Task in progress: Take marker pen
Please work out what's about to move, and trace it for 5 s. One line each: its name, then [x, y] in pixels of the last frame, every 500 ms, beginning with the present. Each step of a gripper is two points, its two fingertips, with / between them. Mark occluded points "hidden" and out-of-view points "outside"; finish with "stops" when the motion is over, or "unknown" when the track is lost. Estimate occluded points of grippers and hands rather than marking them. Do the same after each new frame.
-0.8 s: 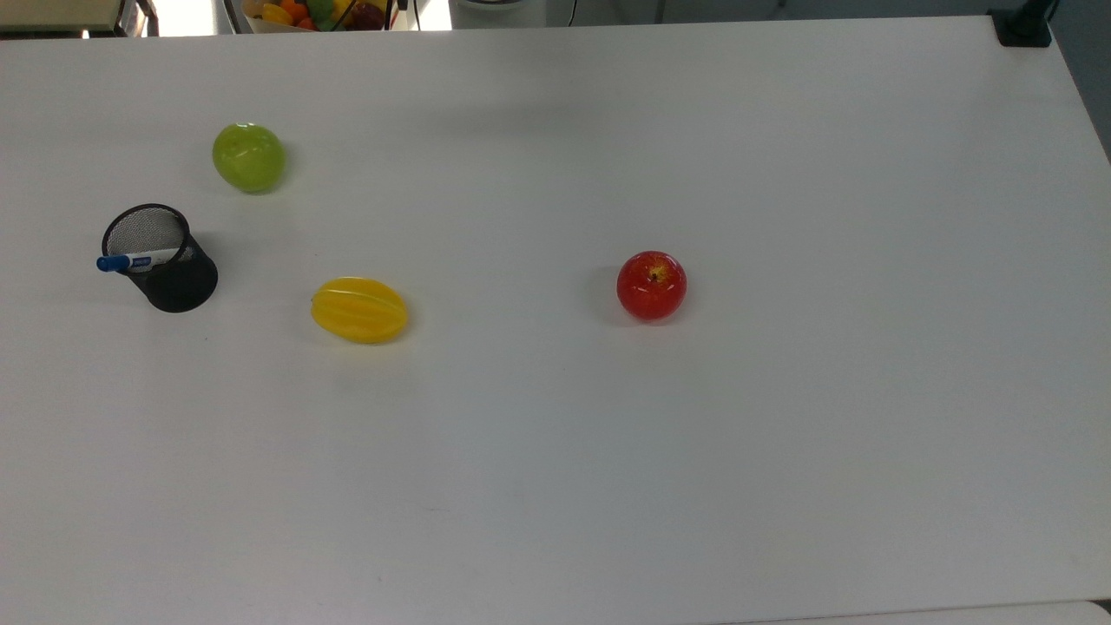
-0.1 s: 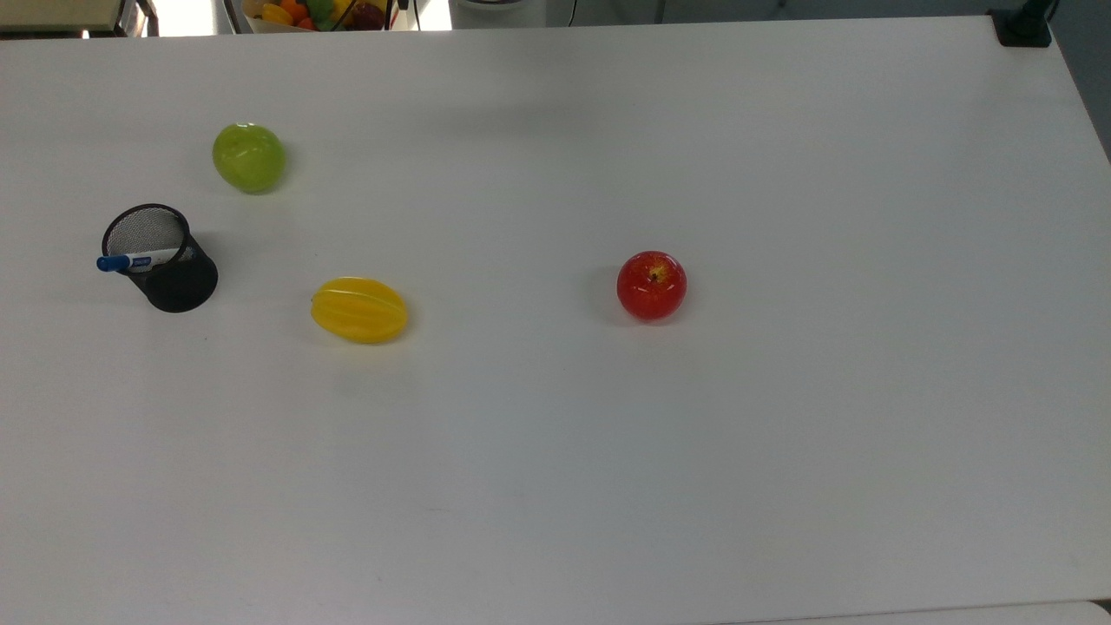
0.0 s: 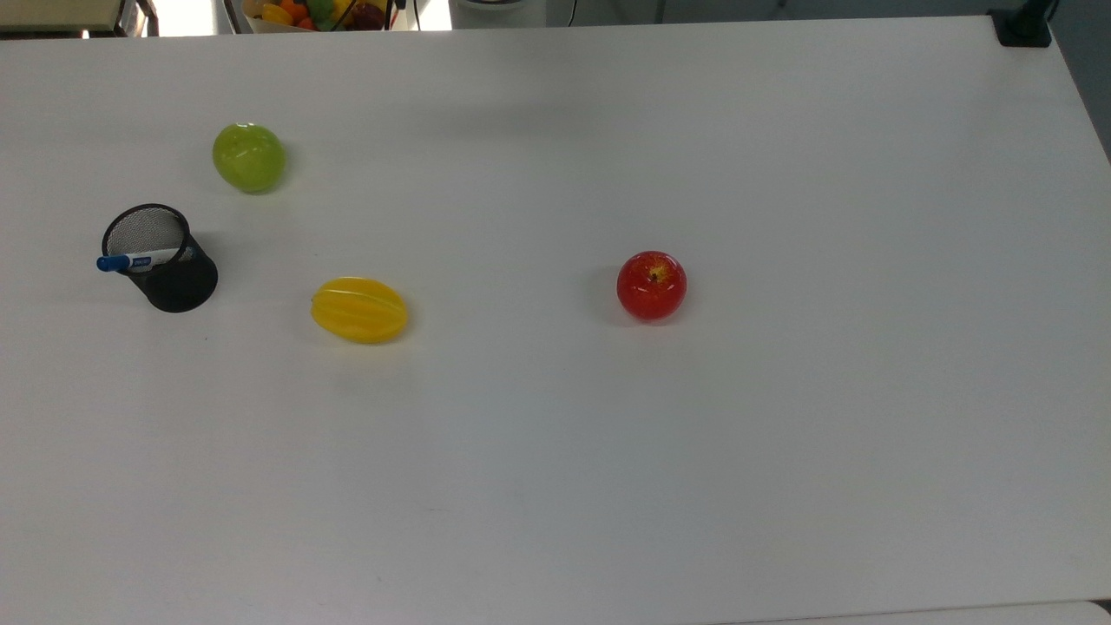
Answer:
blue and white marker pen: [144, 260] [144, 260] [144, 260] [144, 260] [144, 260] [144, 260] [144, 260] [141, 259] [139, 257] [133, 255] [108, 252]
gripper: outside/[397, 4] [248, 22]/[340, 28] [107, 79]/[195, 103] [31, 163]/[111, 199] [40, 221]/[113, 257] [75, 245]/[124, 271] [91, 253]/[126, 272] [96, 257]/[118, 269] [98, 259]/[112, 267] [95, 258]/[107, 265] [64, 252]/[77, 259]

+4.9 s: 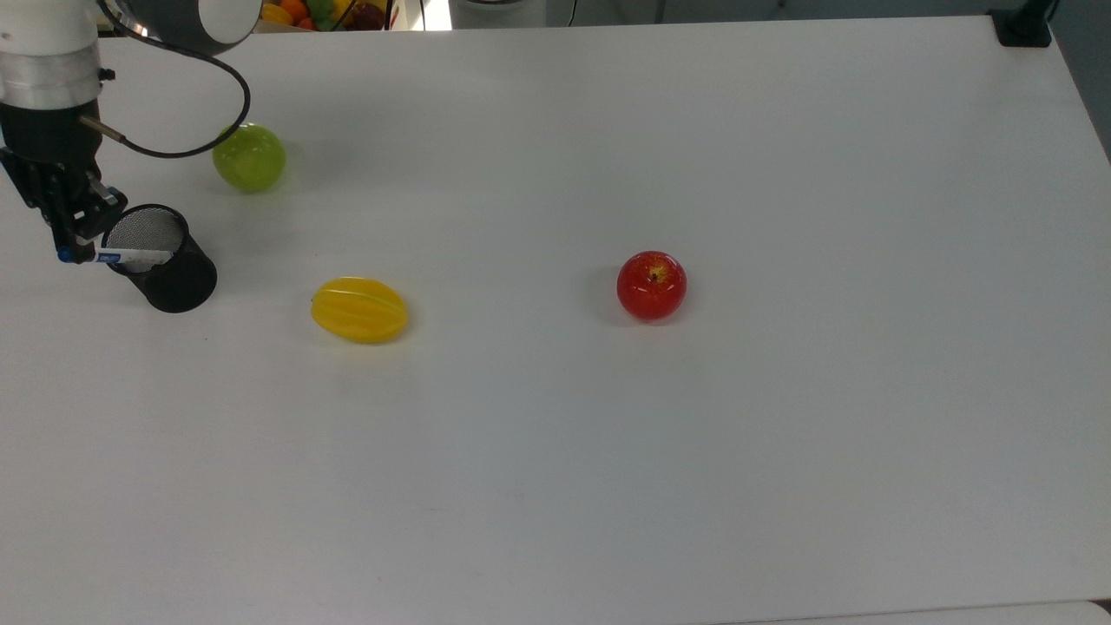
blue and white marker pen: [113, 255] [78, 233] [81, 197] [232, 156] [363, 109] [412, 125] [440, 123] [465, 124] [481, 133] [488, 138] [490, 141]
gripper: [70, 254]/[83, 262] [26, 225]/[40, 232] [15, 180]/[29, 187] [182, 156]/[198, 160] [328, 123]/[345, 123] [407, 158]/[423, 157] [446, 165]/[460, 163] [462, 155]/[476, 153] [472, 168]/[485, 167] [465, 172]/[503, 168] [458, 173]/[509, 167]

